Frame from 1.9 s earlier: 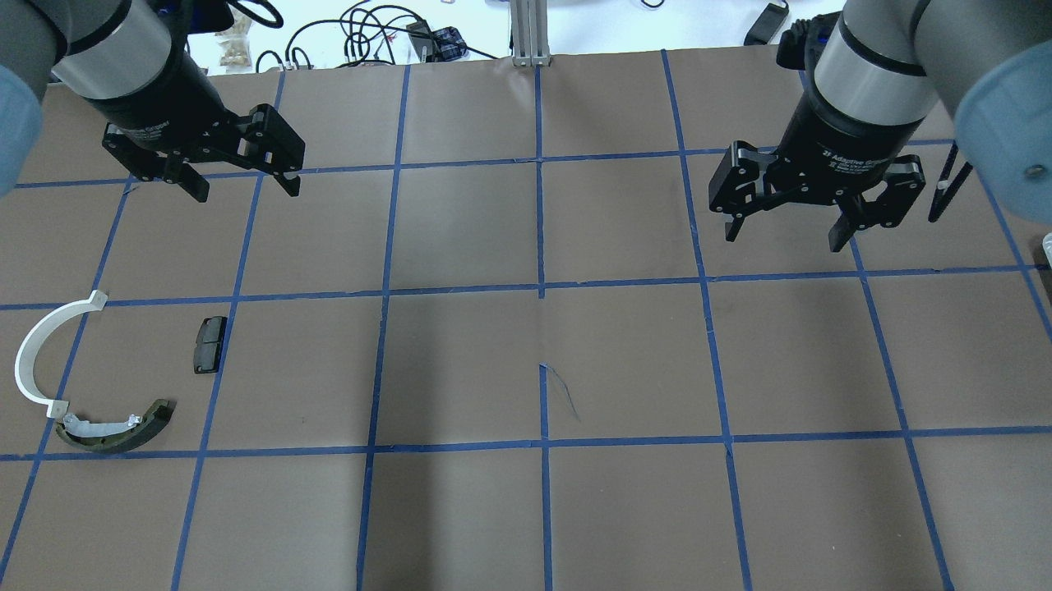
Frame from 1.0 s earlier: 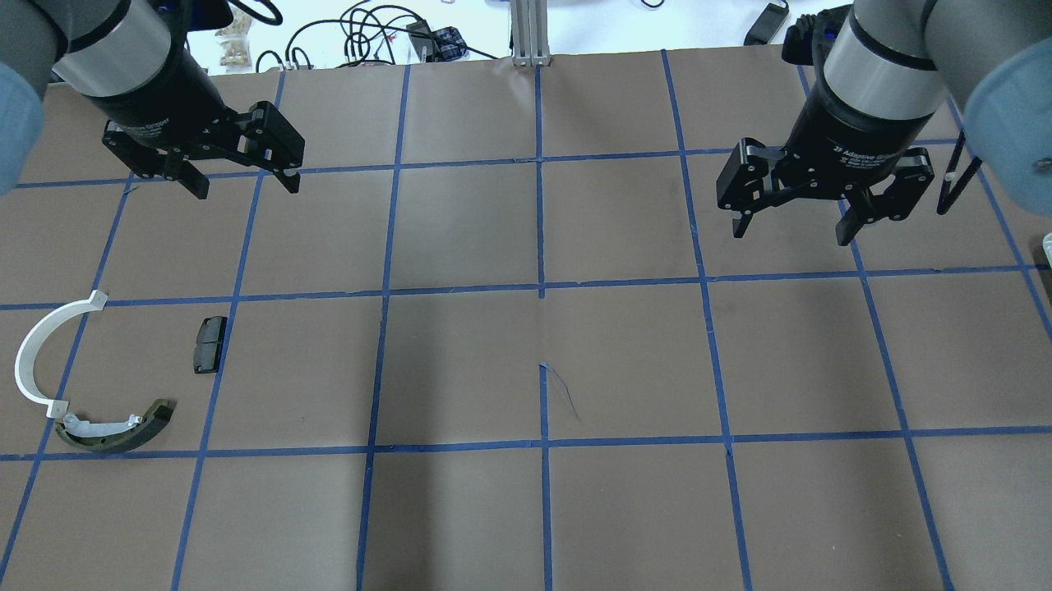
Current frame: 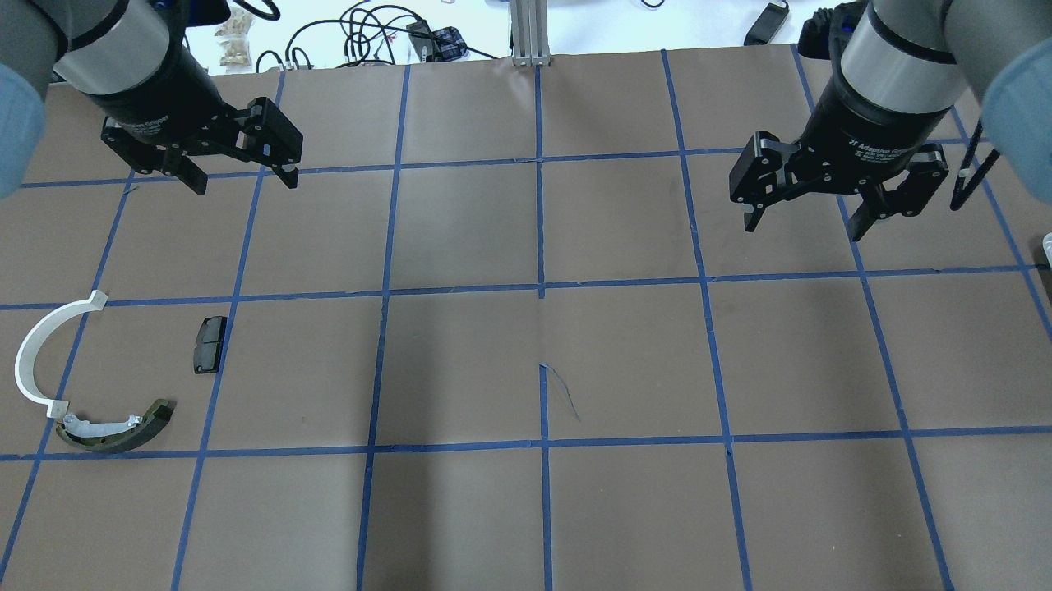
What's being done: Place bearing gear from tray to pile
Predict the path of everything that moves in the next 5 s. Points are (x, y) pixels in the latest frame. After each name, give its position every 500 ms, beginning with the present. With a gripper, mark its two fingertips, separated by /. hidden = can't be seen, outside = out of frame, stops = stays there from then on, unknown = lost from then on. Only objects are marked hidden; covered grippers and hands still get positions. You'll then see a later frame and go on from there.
robot's right gripper: (754, 224)/(851, 233) (768, 218)/(864, 231) (871, 204)/(970, 227) (1033, 214)/outside outside outside outside outside outside outside outside

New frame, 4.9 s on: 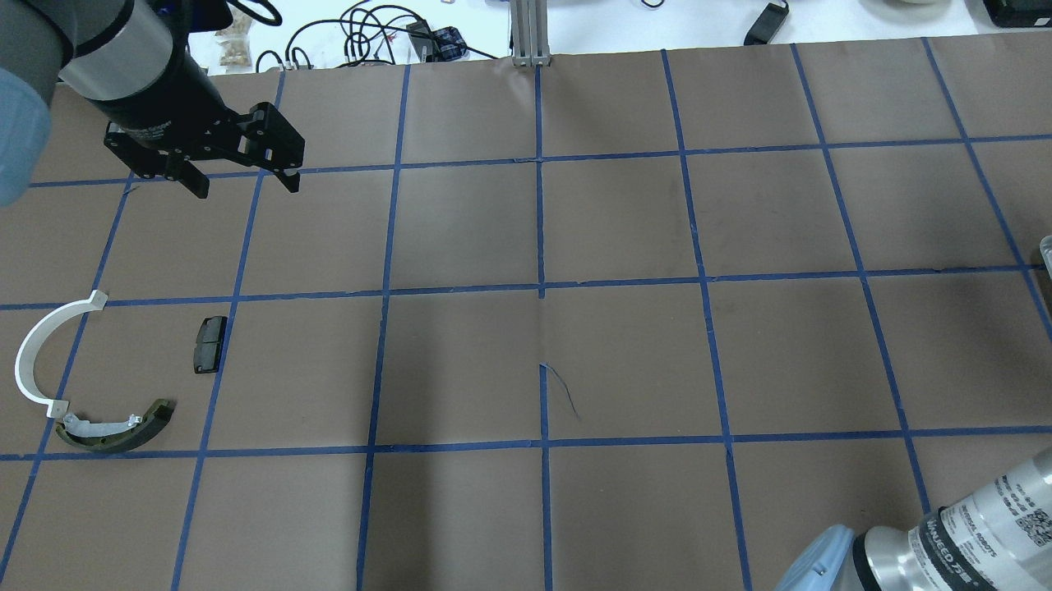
small black bearing gear: hidden hidden hidden (871, 154) (703, 201) (574, 253) (537, 303) (521, 325) stops
robot's left gripper: (212, 191)/(295, 185) (207, 188)/(291, 183) (205, 184)/(289, 178) (203, 181)/(287, 174) (204, 184)/(288, 178) (205, 185)/(288, 178) (206, 185)/(289, 179) (206, 186)/(289, 180) (209, 192)/(291, 185) (304, 236)/(375, 229) (409, 272)/(471, 269)
robot's right gripper: outside outside outside (869, 158)/(887, 162) (670, 194)/(685, 199) (563, 259)/(578, 265) (529, 310)/(542, 316) (513, 319)/(538, 330) (531, 252)/(588, 274) (683, 186)/(746, 205) (886, 193)/(957, 202)

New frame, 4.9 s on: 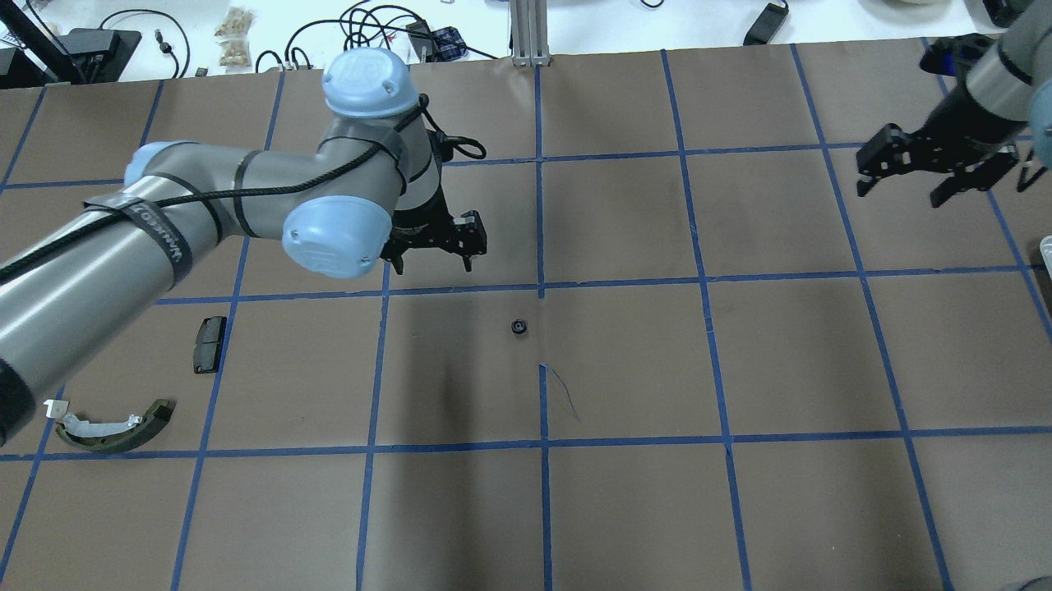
small black bearing gear: (518, 327) (518, 327) (518, 327) (517, 325) (505, 317) (441, 281) (278, 260) (172, 285) (152, 313) (161, 324) (167, 328)
robot's left gripper: (400, 267)/(463, 264) (461, 299)/(520, 298) (482, 320)/(539, 318) (496, 327)/(535, 326) (504, 320)/(519, 320) (400, 268)/(416, 268) (260, 251)/(277, 251) (148, 288)/(164, 288) (146, 319)/(161, 318) (134, 316)/(164, 316) (102, 270)/(162, 267)
robot's right gripper: (864, 189)/(933, 199) (1047, 239)/outside outside outside outside outside outside outside outside outside (980, 230)/(999, 233)

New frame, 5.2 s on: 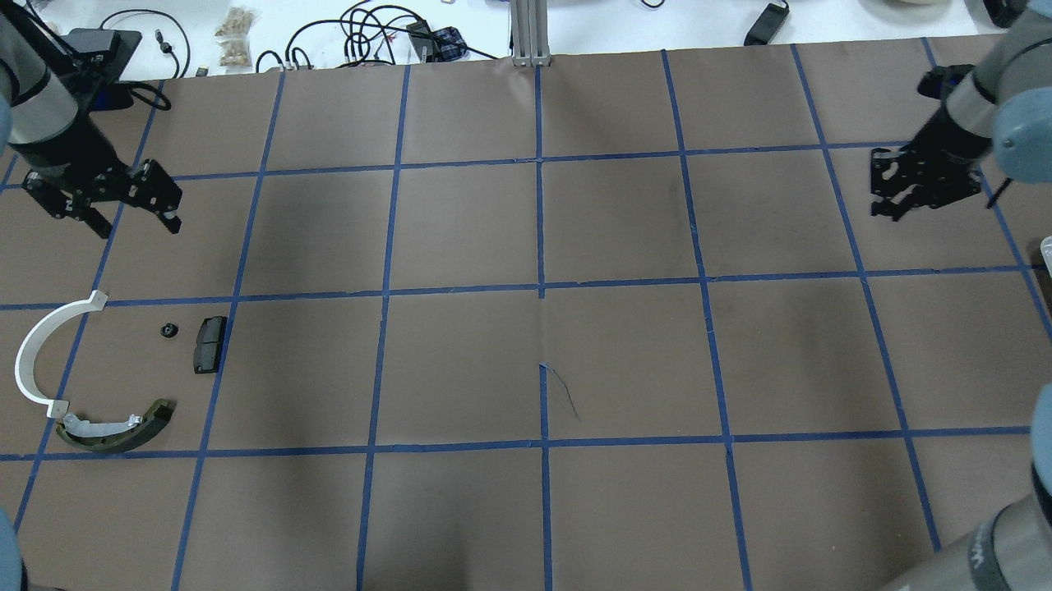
small black bearing gear: (884, 209) (700, 225) (596, 268) (555, 293) (527, 312) (501, 330) stops
robot's left gripper: (109, 237)/(173, 232) (153, 181)/(233, 175) (180, 188)/(265, 182) (211, 188)/(294, 178) (220, 190)/(303, 178) (226, 194)/(308, 182) (309, 222)/(382, 213) (417, 282)/(479, 276) (458, 306)/(515, 299) (479, 324)/(535, 318) (482, 335)/(534, 331)
robot's right gripper: (889, 211)/(907, 215) (694, 223)/(710, 230) (587, 272)/(601, 280) (531, 301)/(545, 310) (509, 312)/(524, 322) (502, 269)/(550, 304) (592, 218)/(647, 249) (706, 204)/(775, 225) (754, 187)/(837, 205) (766, 196)/(852, 209) (763, 201)/(850, 212)

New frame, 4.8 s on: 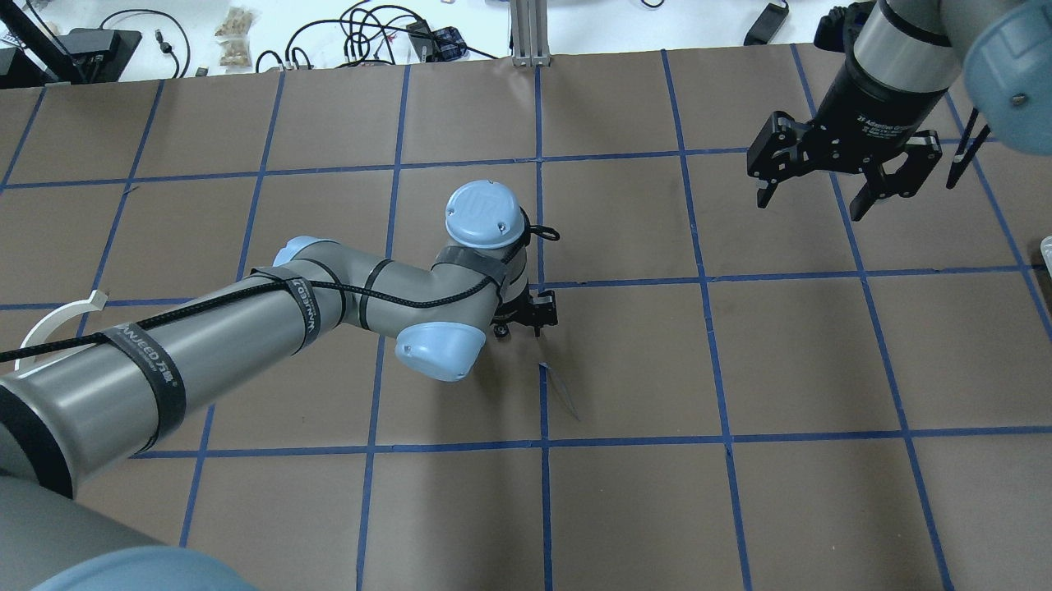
small black bearing gear: (501, 330) (501, 328) (499, 320) (458, 276) (363, 256) (198, 287) (146, 309) (141, 314) (158, 327) stops
robot's left gripper: (480, 334)/(536, 329) (486, 331)/(524, 328) (494, 320)/(512, 318) (468, 274)/(488, 272) (319, 258)/(340, 255) (171, 295)/(190, 292) (137, 315)/(155, 313) (137, 317)/(155, 315) (128, 317)/(157, 315) (97, 305)/(155, 303) (99, 261)/(164, 258)
robot's right gripper: (765, 201)/(851, 213) (746, 206)/(833, 214) (728, 214)/(814, 220) (737, 224)/(826, 227) (743, 229)/(833, 231) stops

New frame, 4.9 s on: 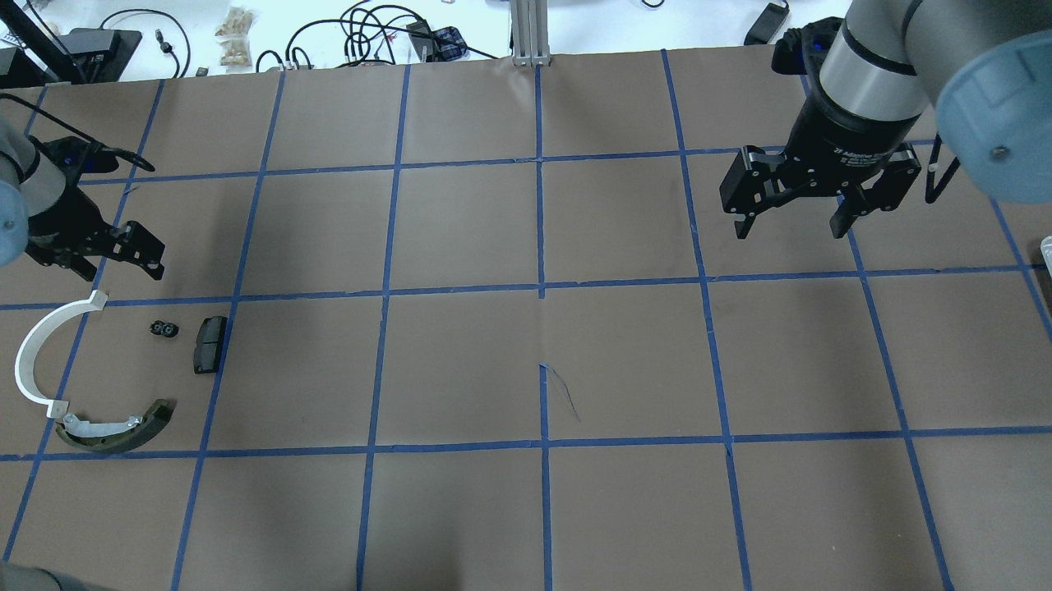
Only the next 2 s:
robot's left gripper: (96, 269)/(161, 267) (138, 183)/(216, 174) (226, 154)/(311, 148) (269, 167)/(349, 162) (236, 180)/(319, 176)

